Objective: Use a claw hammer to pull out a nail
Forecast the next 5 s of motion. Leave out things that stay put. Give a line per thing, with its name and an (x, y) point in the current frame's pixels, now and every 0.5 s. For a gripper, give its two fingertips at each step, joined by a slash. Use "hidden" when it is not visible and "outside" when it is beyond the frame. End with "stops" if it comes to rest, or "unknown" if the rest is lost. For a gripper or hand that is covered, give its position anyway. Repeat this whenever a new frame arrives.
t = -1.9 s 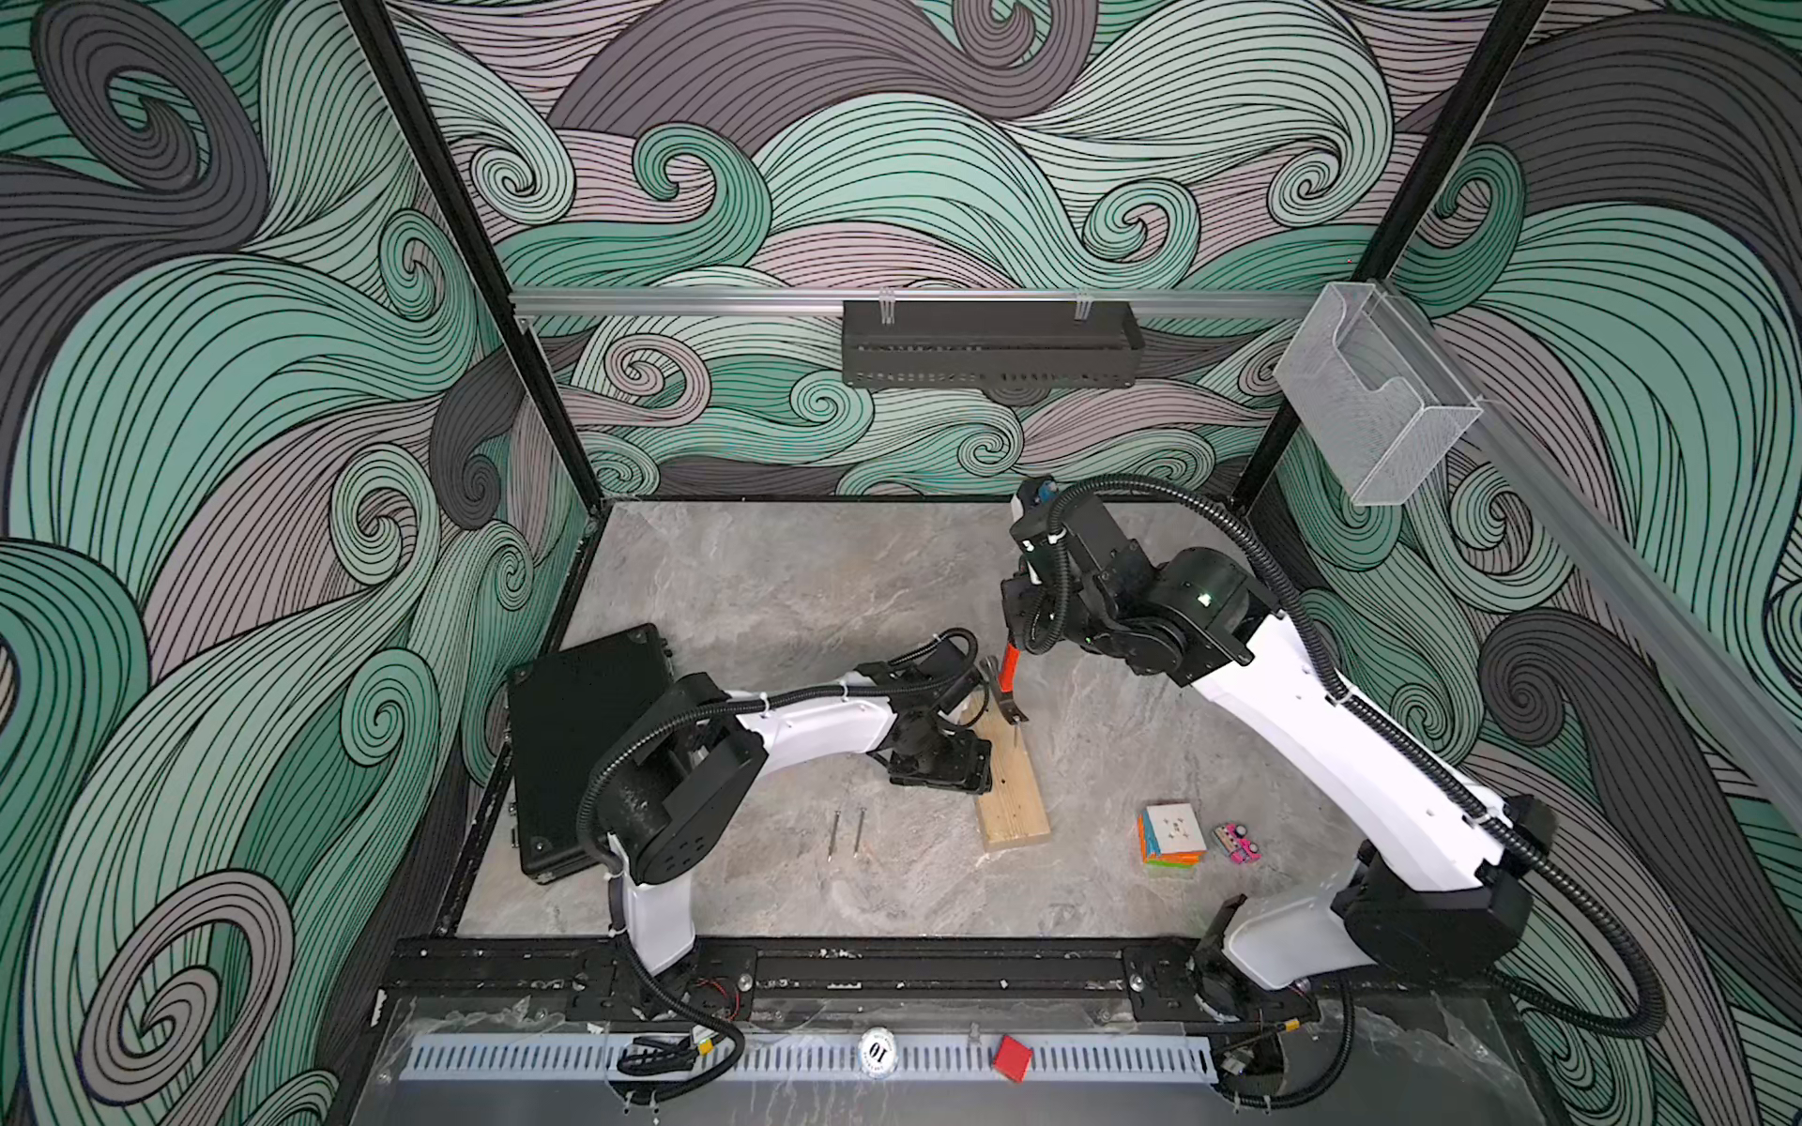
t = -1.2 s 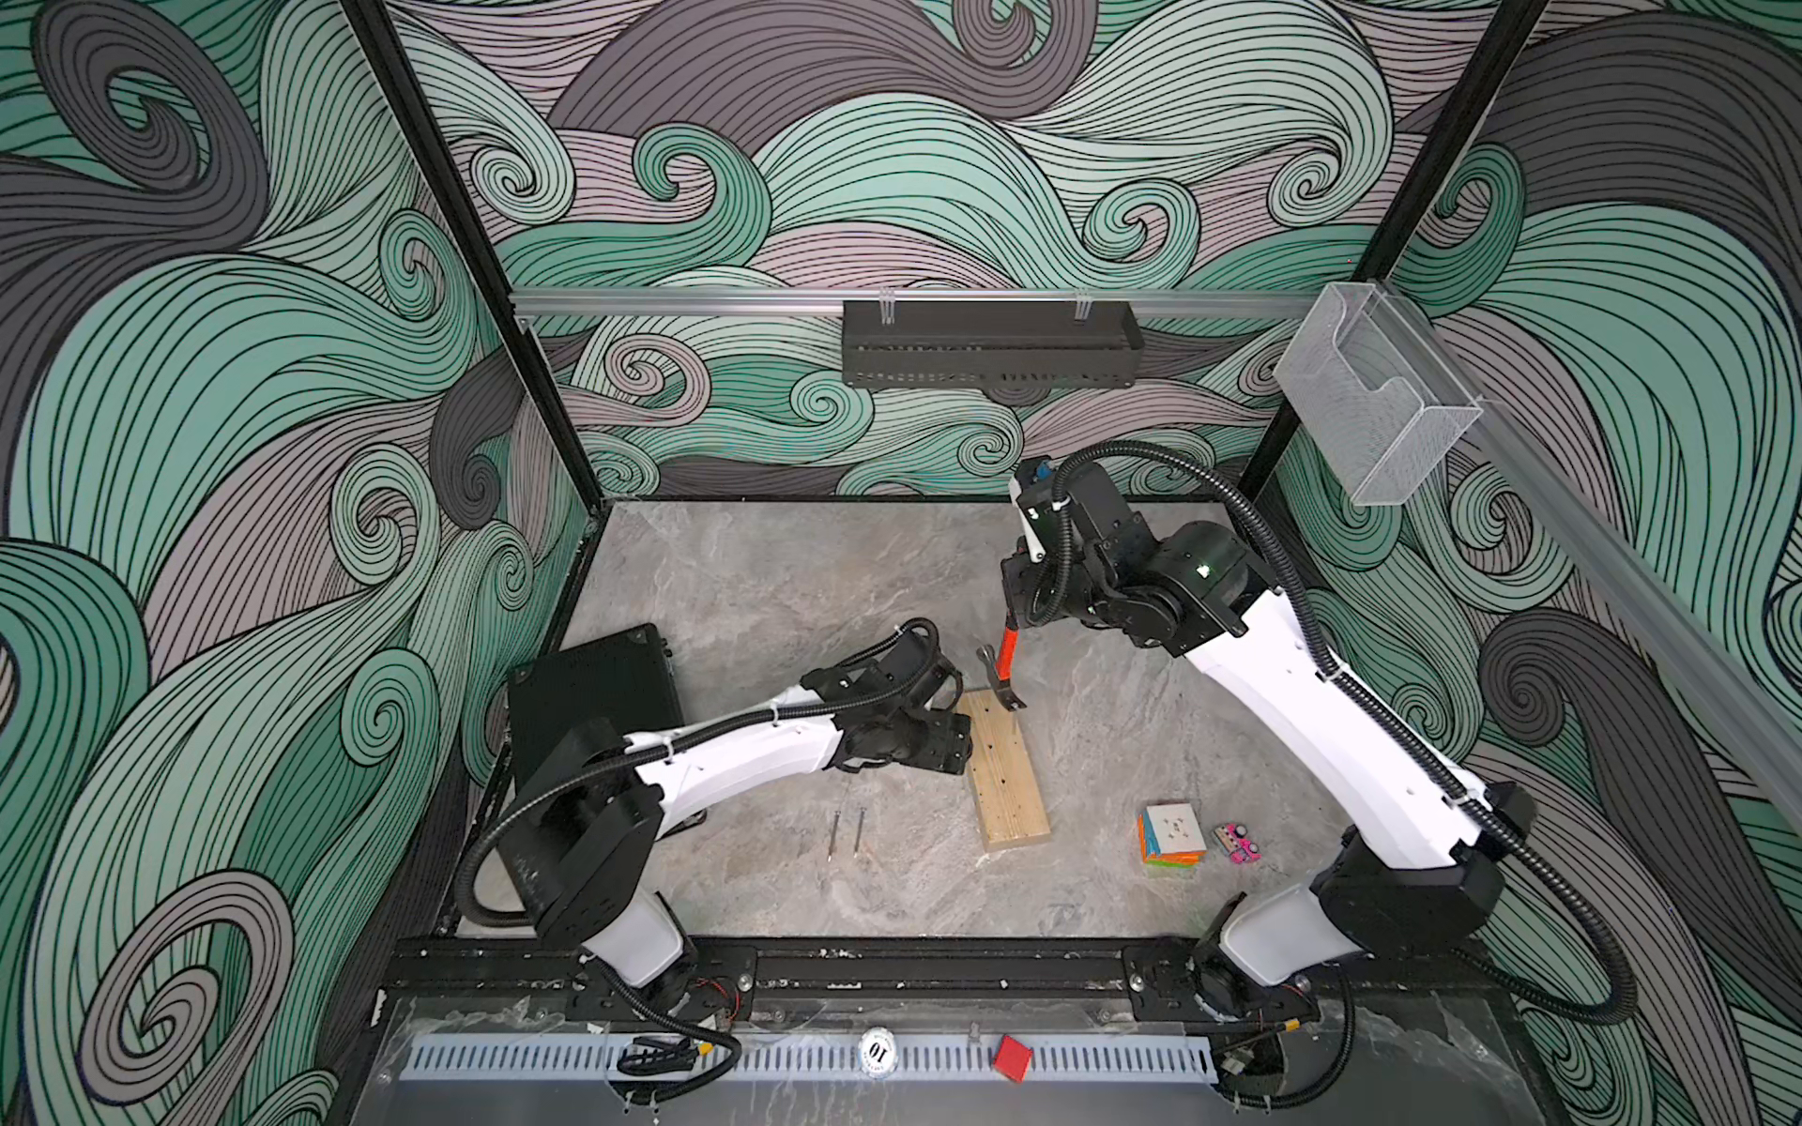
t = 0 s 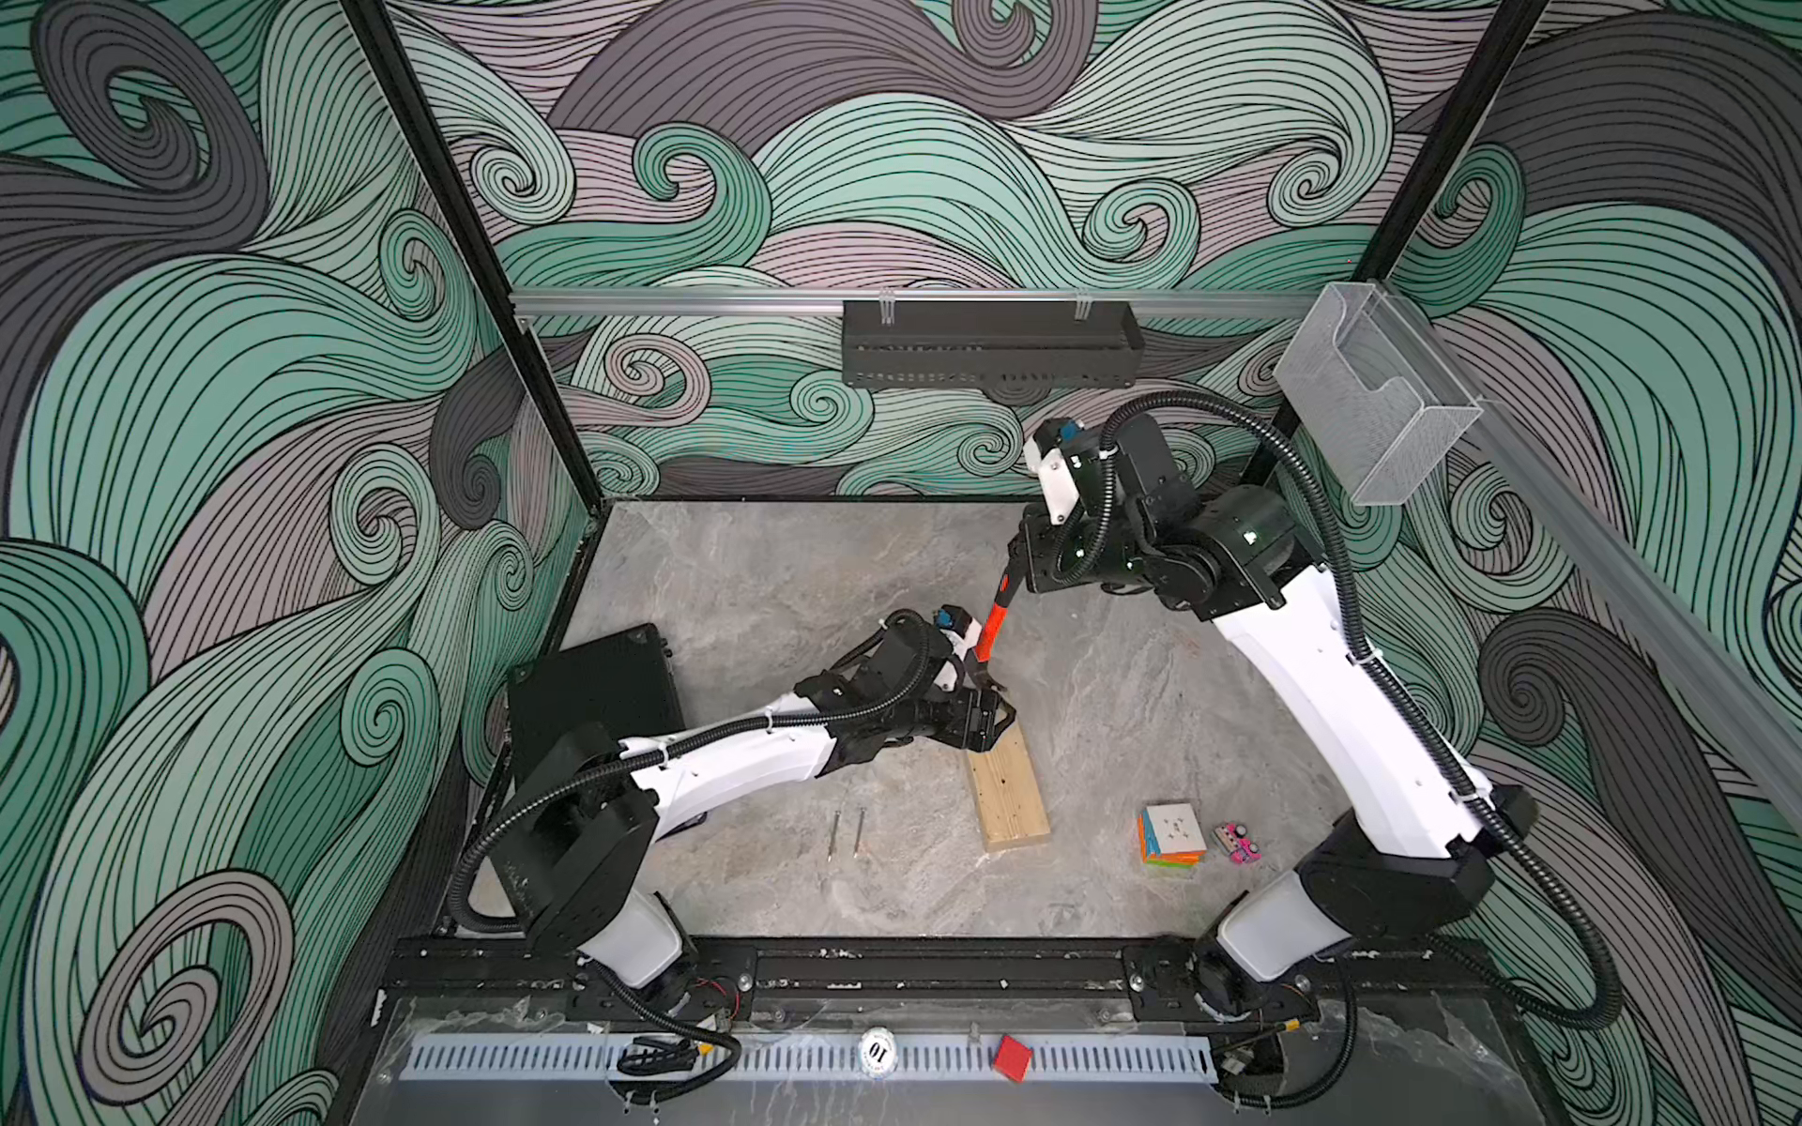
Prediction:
red and black claw hammer: (997, 622) (1002, 619) (1005, 614) (1008, 605) (1011, 588) (1009, 593) (1010, 600) (1017, 602) stops
robot's left gripper: (961, 699)/(1011, 715) (989, 694)/(1012, 700) (1001, 696)/(1014, 699) (1008, 696)/(1009, 696) (1011, 692)/(1012, 692) (1024, 680)/(1025, 680) (1009, 690)/(1010, 691) (932, 737)/(934, 738) (889, 816)/(890, 816) (875, 834)/(877, 834) (880, 835)/(882, 835)

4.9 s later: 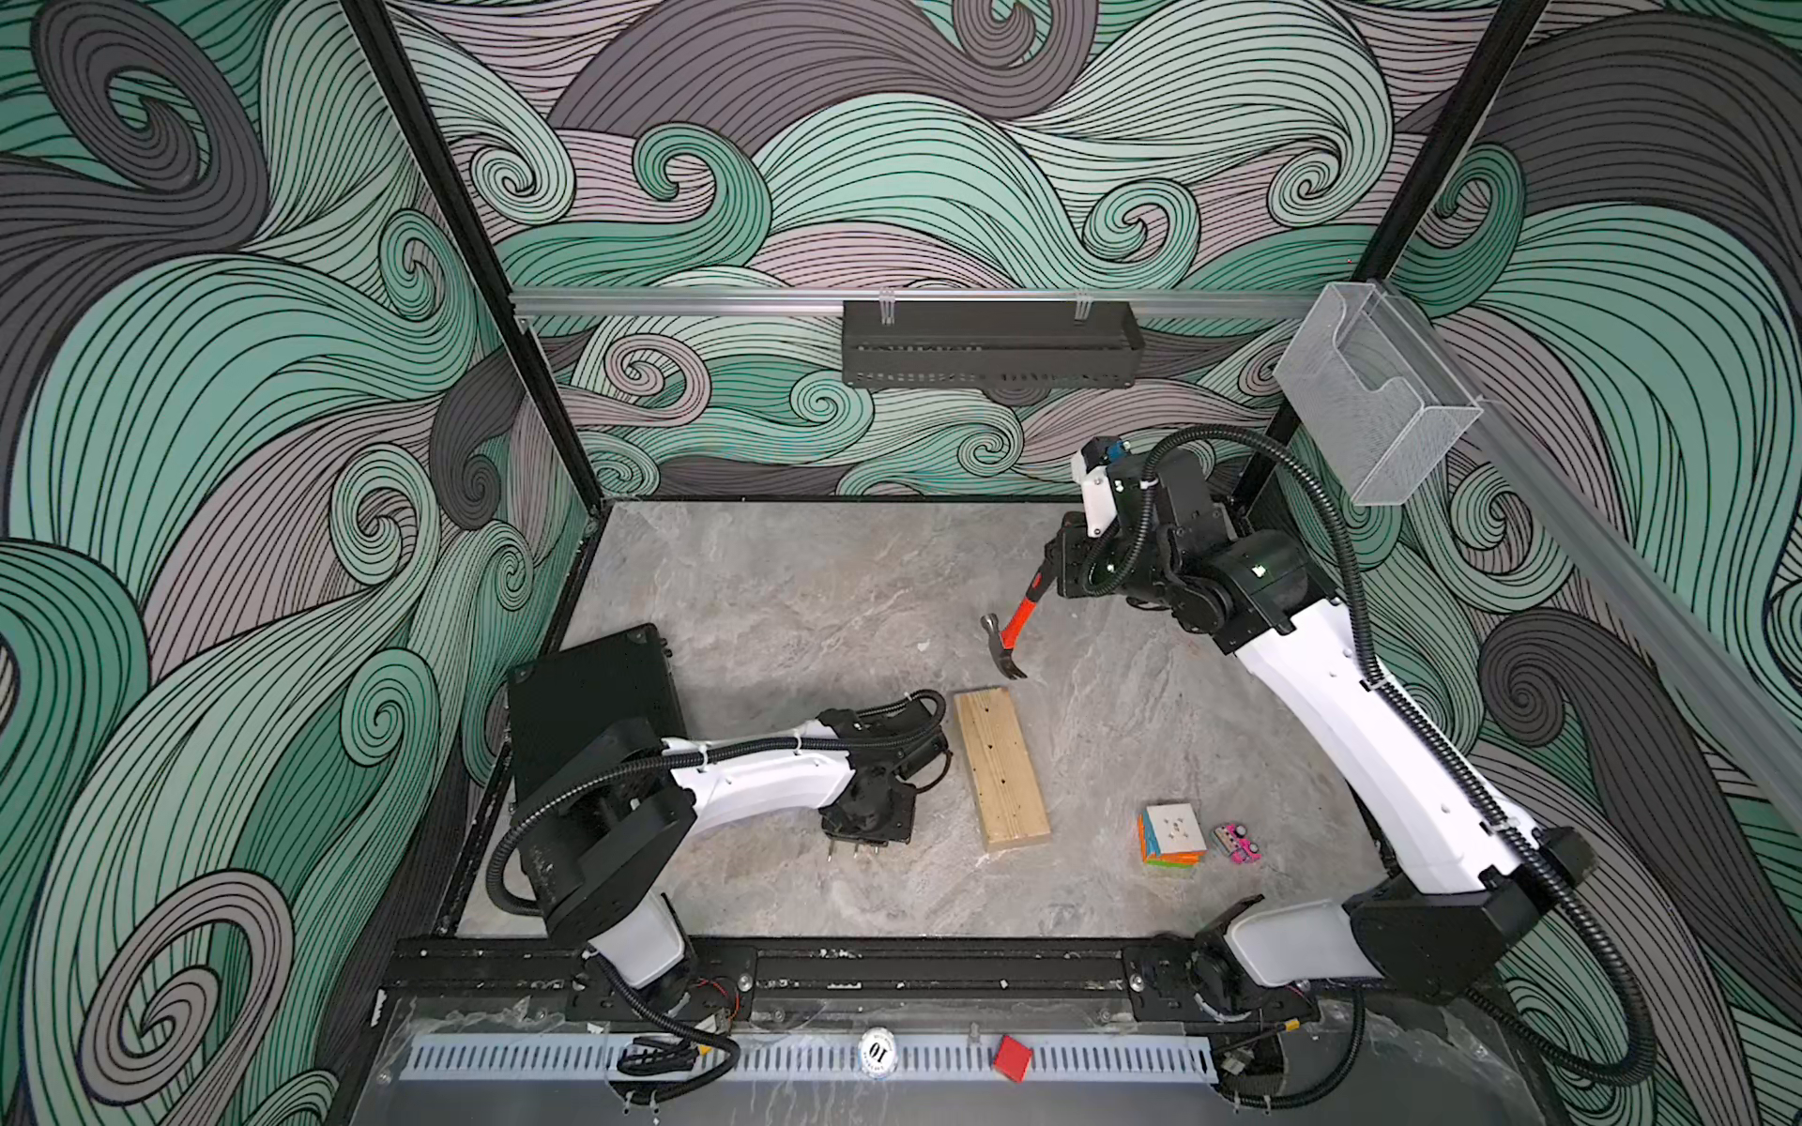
robot's left gripper: (879, 834)/(881, 834) (882, 835)/(884, 835) (886, 833)/(887, 833) (889, 832)/(892, 832) (887, 831)/(899, 831) (882, 831)/(900, 832) (888, 807)/(922, 811) (902, 719)/(962, 732) (905, 653)/(979, 668) (920, 649)/(993, 667) (951, 638)/(1019, 664)

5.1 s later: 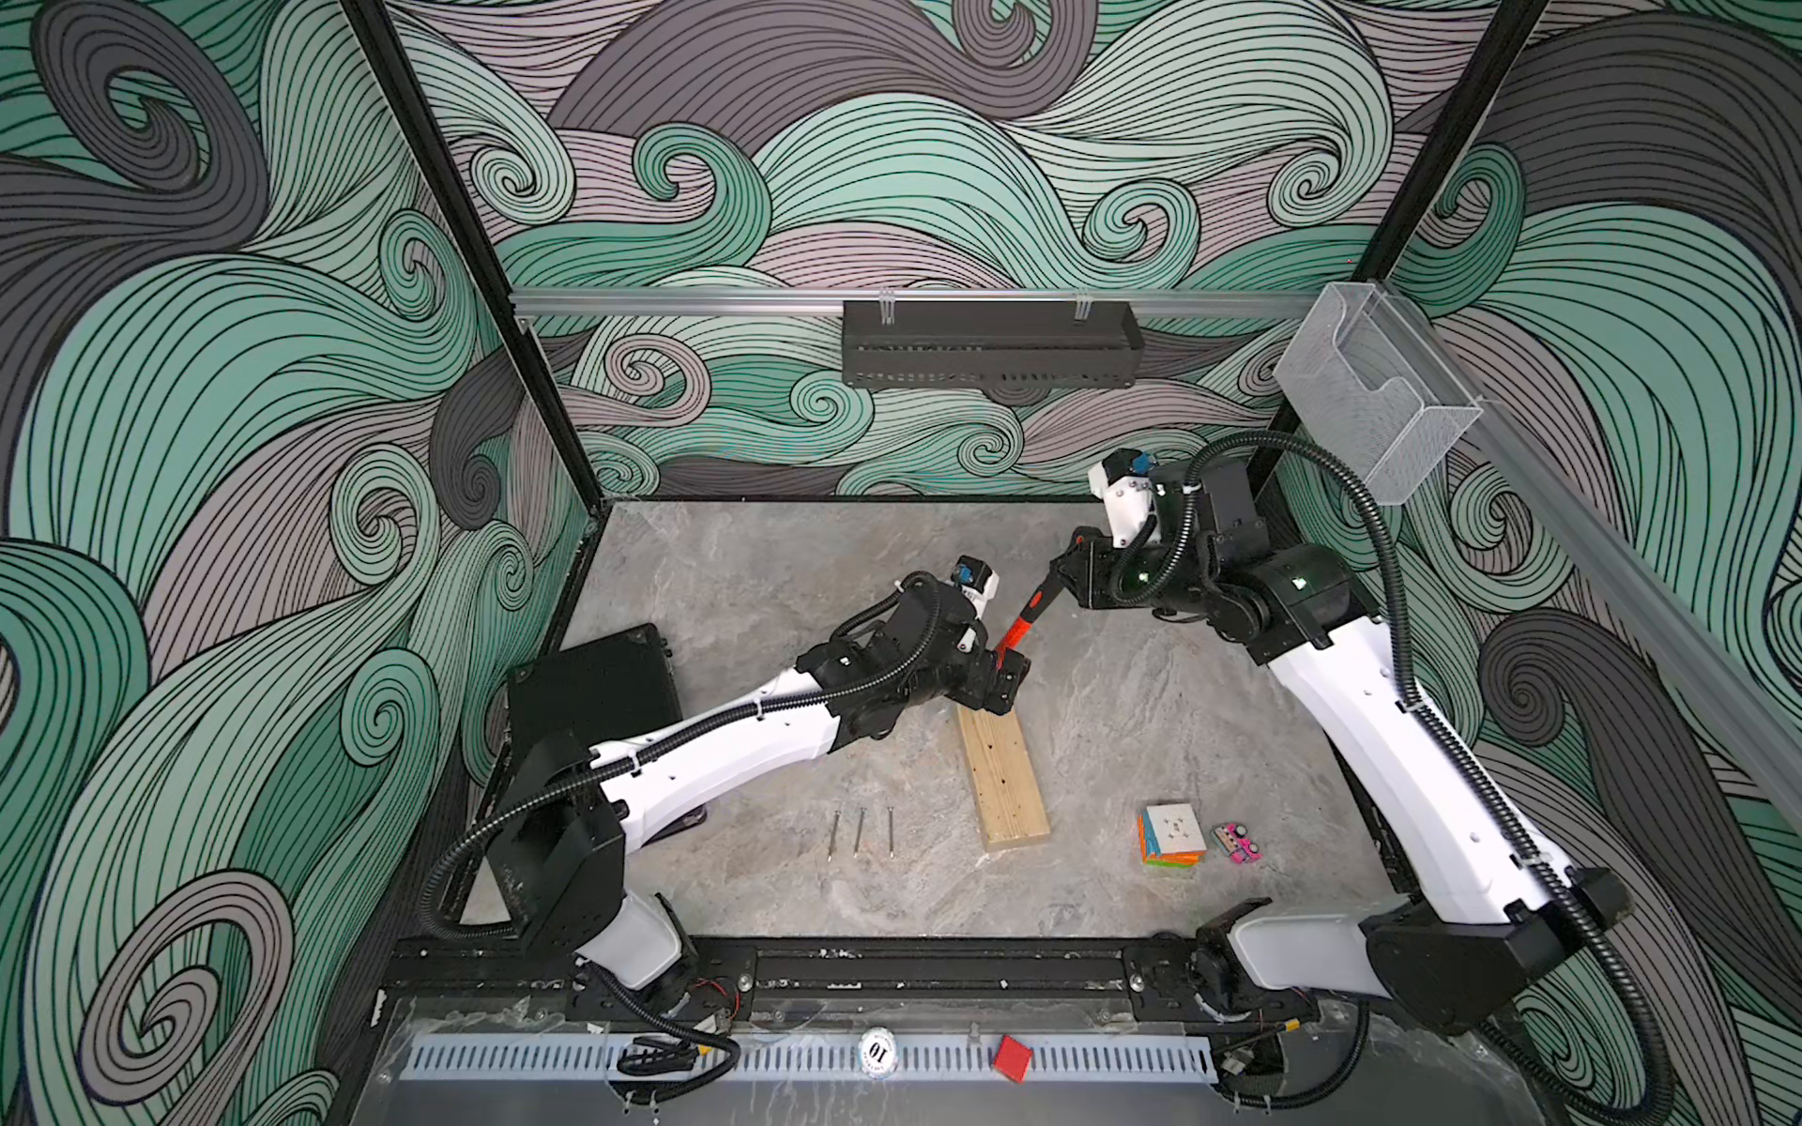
red and black claw hammer: (1031, 611) (1022, 605) (1017, 605) (1015, 607) (1014, 608) (1011, 610) (1013, 604) (1014, 600) (998, 595) (972, 593) (975, 598)
robot's left gripper: (956, 635)/(1023, 662) (967, 627)/(1029, 657) (982, 623)/(1033, 651) (998, 637)/(1021, 651) (998, 637)/(1021, 651) (992, 650)/(1013, 662) (995, 649)/(1012, 658) (994, 646)/(1010, 654) (981, 640)/(997, 647) (951, 630)/(967, 635) (952, 633)/(969, 637)
robot's right gripper: (1054, 567)/(1067, 567) (1052, 558)/(1064, 558) (1047, 555)/(1057, 556) (1044, 555)/(1055, 556) (1045, 555)/(1055, 556) (1037, 538)/(1057, 542) (1036, 529)/(1069, 536) (1041, 523)/(1084, 533) (1065, 520)/(1116, 533) (1056, 514)/(1103, 533) (1008, 513)/(1050, 531)

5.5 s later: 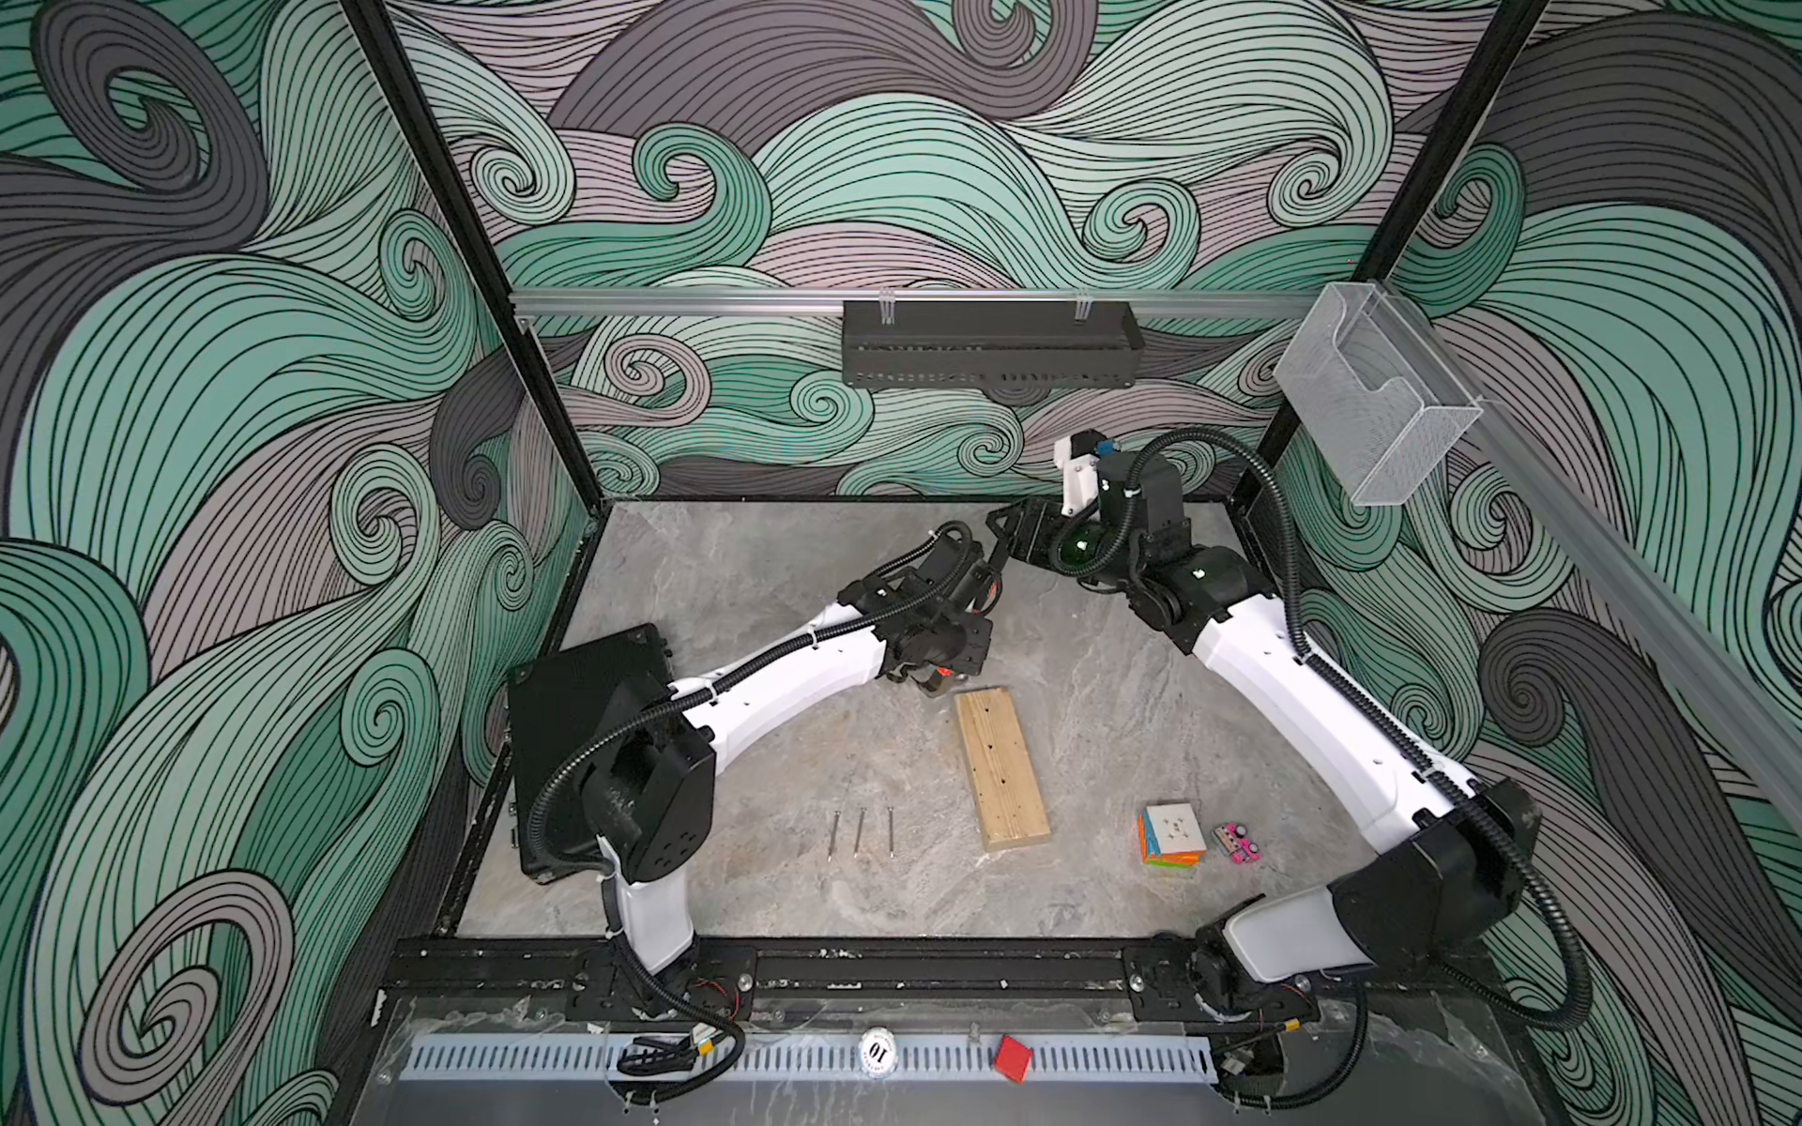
red and black claw hammer: (977, 602) (977, 604) (984, 600) (1002, 586) (1017, 571) (932, 586) (870, 645) (864, 656) (842, 659) stops
robot's left gripper: (960, 639)/(976, 643) (961, 638)/(977, 643) (968, 629)/(1006, 642) (974, 612)/(1011, 634) (1014, 625)/(1016, 626) (931, 629)/(936, 631) (873, 670)/(878, 670) (861, 675)/(879, 676) (815, 669)/(855, 669) (757, 676)/(811, 674) (635, 686)/(696, 668)
robot's right gripper: (991, 518)/(1015, 527) (994, 523)/(1010, 527) (1001, 521)/(1018, 523) (1022, 507)/(1035, 505) (1036, 492)/(1045, 490) (1038, 504)/(1080, 500) (1113, 576)/(1189, 586) (1139, 577)/(1220, 591) (1145, 594)/(1227, 609) (1179, 643)/(1263, 662) (1166, 660)/(1241, 677)

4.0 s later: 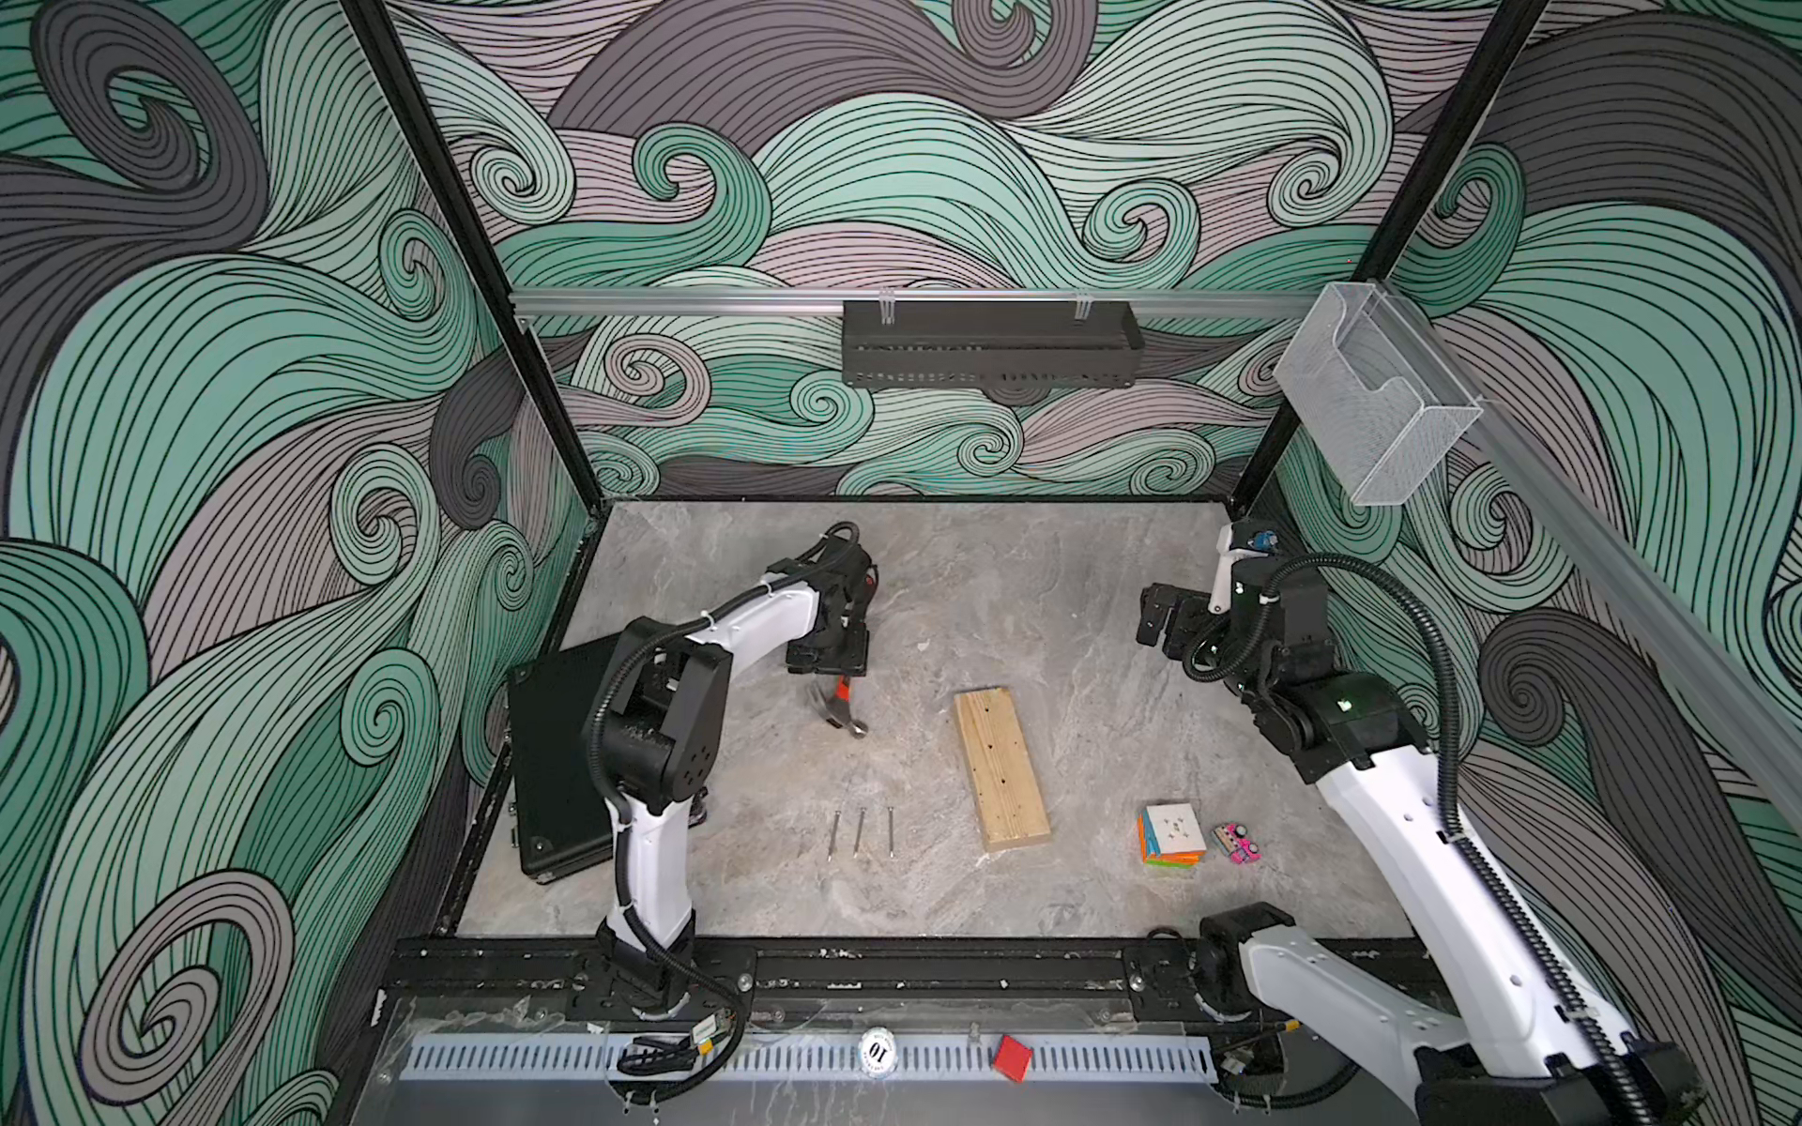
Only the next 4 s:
robot's left gripper: (815, 669)/(855, 669) (757, 676)/(812, 674) (635, 686)/(696, 668) (642, 652)/(707, 639) (661, 647)/(725, 639) stops
robot's right gripper: (1145, 594)/(1227, 609) (1179, 643)/(1263, 662) (1166, 660)/(1241, 677) (1137, 653)/(1206, 663) stops

